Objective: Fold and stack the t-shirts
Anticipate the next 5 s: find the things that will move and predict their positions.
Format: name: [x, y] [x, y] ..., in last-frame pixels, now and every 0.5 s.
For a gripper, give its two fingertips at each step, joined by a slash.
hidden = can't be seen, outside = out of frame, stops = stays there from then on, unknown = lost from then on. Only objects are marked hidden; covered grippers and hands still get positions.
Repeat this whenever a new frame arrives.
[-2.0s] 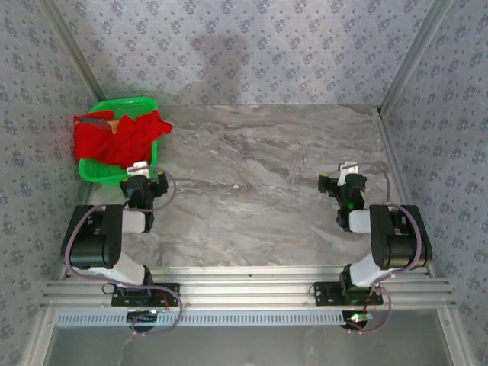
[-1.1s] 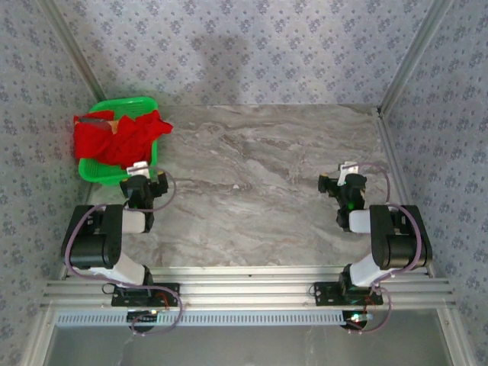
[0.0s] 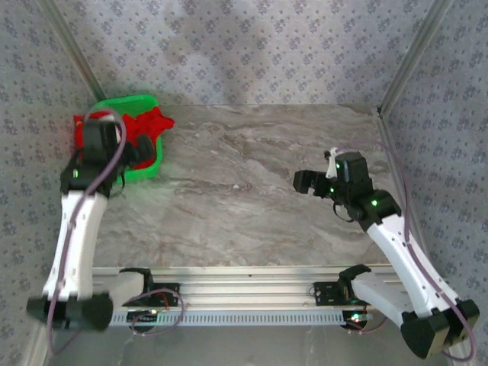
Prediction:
red t-shirt: [123, 137] [123, 137] [123, 137] [123, 137] [124, 133] [136, 117] [173, 108] [198, 124] [240, 140] [262, 163] [265, 169]
robot's left gripper: [113, 156]/[144, 145] [121, 137]/[145, 128] [128, 145]/[143, 138] [141, 140]/[146, 136] [144, 129]/[144, 129] [121, 48]/[121, 48] [140, 12]/[140, 12] [183, 7]/[183, 7] [253, 52]/[253, 52] [291, 100]/[291, 100] [252, 115]/[276, 114]
robot's right gripper: [298, 178]/[324, 181] [256, 171]/[281, 170] [257, 183]/[282, 185] [261, 183]/[286, 186] [258, 178]/[283, 181] [256, 170]/[280, 174] [257, 163]/[281, 167] [272, 158]/[293, 164] [273, 154]/[292, 156] [282, 167]/[303, 173] [287, 188]/[308, 194]

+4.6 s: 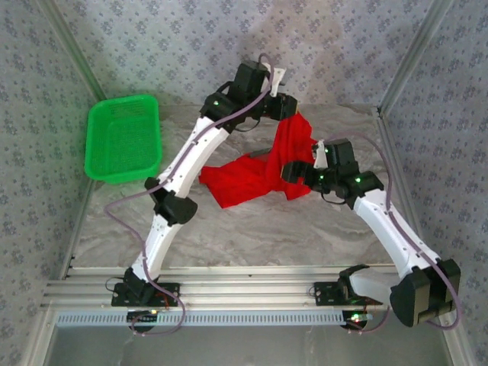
red t-shirt: [265, 168] [265, 170] [265, 171] [268, 170] [273, 162] [273, 145] [267, 164] [260, 192] stops
robot's left gripper: [289, 105]/[295, 106] [239, 129]/[264, 128] [211, 183]/[232, 175] [220, 183]/[225, 181] [208, 149]/[208, 149] [187, 117]/[187, 117] [175, 112]/[175, 112] [194, 139]/[194, 139] [189, 144]/[205, 134] [194, 222]/[203, 211] [207, 222]/[212, 214]
robot's right gripper: [284, 173]/[305, 180] [288, 190]/[309, 196] [292, 187]/[313, 192] [305, 173]/[305, 173] [317, 146]/[318, 146] [327, 124]/[328, 125] [316, 146]/[317, 147] [308, 176]/[308, 177] [305, 163]/[320, 174] [302, 167]/[321, 176] [299, 171]/[318, 178]

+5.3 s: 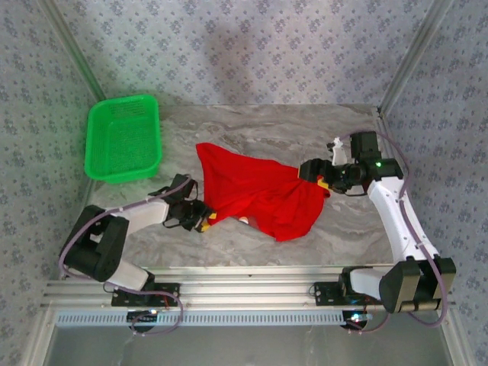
red t-shirt: [261, 192] [261, 192] [261, 191] [256, 192] [252, 192] [251, 192] [250, 191] [253, 194] stops
robot's left gripper: [209, 225]/[214, 218] [220, 216]/[220, 216] [204, 157]/[204, 157] [190, 154]/[190, 154] [188, 168]/[188, 168] [182, 172]/[182, 172] [174, 172]/[174, 172] [174, 170]/[174, 170] [174, 168]/[174, 168] [176, 171]/[176, 171] [180, 170]/[180, 170]
robot's right gripper: [299, 175]/[318, 183] [299, 176]/[318, 184] [308, 183]/[329, 193] [307, 181]/[321, 188] [279, 204]/[295, 207] [282, 214]/[282, 214] [310, 200]/[311, 200] [323, 228]/[323, 228] [327, 227]/[330, 229] [328, 217]/[337, 223] [315, 223]/[325, 231]

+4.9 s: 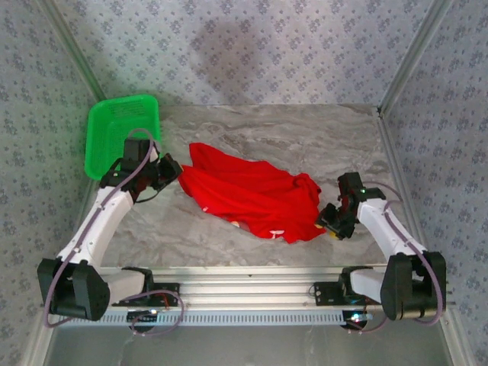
red t-shirt: [255, 197] [255, 197] [255, 197] [256, 191] [257, 185] [258, 181] [244, 191] [243, 191] [242, 192] [242, 181] [241, 187]
robot's left gripper: [180, 170]/[180, 170] [181, 170]/[181, 170] [181, 170]/[181, 170] [181, 170]/[181, 170] [181, 144]/[181, 144] [177, 141]/[177, 141] [154, 185]/[154, 185] [154, 192]/[154, 192] [155, 193]/[155, 193] [144, 175]/[144, 175] [137, 156]/[137, 156]
robot's right gripper: [318, 226]/[329, 233] [296, 224]/[306, 227] [296, 232]/[306, 232] [307, 224]/[307, 224] [331, 182]/[331, 182] [316, 181]/[317, 181] [265, 212]/[277, 210] [306, 206]/[319, 213] [306, 188]/[307, 189] [315, 153]/[316, 154] [315, 176]/[315, 176]

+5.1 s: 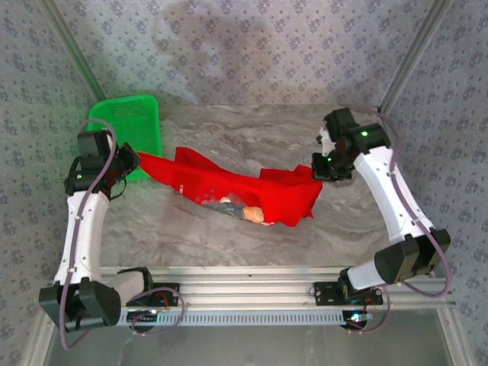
red t-shirt: [241, 189] [233, 194] [232, 199] [232, 201] [233, 201] [233, 201] [236, 192] [241, 178] [240, 129] [245, 97] [251, 100]
robot's left gripper: [134, 157]/[134, 157] [135, 157]/[135, 157] [154, 174]/[154, 174] [158, 173]/[158, 173] [163, 168]/[163, 168] [163, 172]/[163, 172] [162, 170]/[162, 170] [155, 147]/[155, 147] [120, 60]/[120, 60] [111, 27]/[111, 27] [138, 26]/[138, 26]
robot's right gripper: [316, 179]/[317, 179] [299, 196]/[300, 196] [289, 197]/[291, 197] [302, 201]/[313, 204] [293, 227]/[300, 230] [293, 226]/[296, 227] [296, 227]/[296, 227] [304, 182]/[305, 182] [368, 77]/[369, 77] [409, 27]/[409, 27] [393, 21]/[393, 22]

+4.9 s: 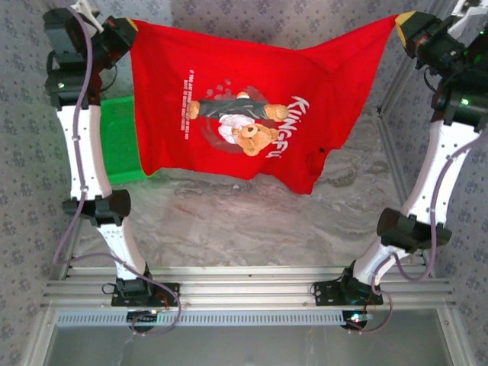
red t-shirt: [250, 103] [254, 88] [249, 75] [246, 142] [244, 177] [244, 180] [243, 177] stops
robot's left gripper: [131, 25]/[131, 25] [150, 28]/[150, 28] [135, 33]/[135, 33] [154, 167]/[154, 167] [142, 219]/[142, 219] [144, 220]/[144, 220] [144, 204]/[144, 204] [147, 199]/[147, 199] [153, 193]/[153, 193] [153, 191]/[156, 188] [153, 191]/[166, 179]
robot's right gripper: [400, 18]/[400, 19] [388, 15]/[388, 15] [394, 32]/[394, 32] [344, 168]/[344, 168] [342, 216]/[342, 217] [334, 204]/[334, 204] [330, 177]/[331, 177] [327, 170]/[327, 171] [326, 171]/[327, 171] [325, 167]/[325, 167] [316, 161]/[330, 169]

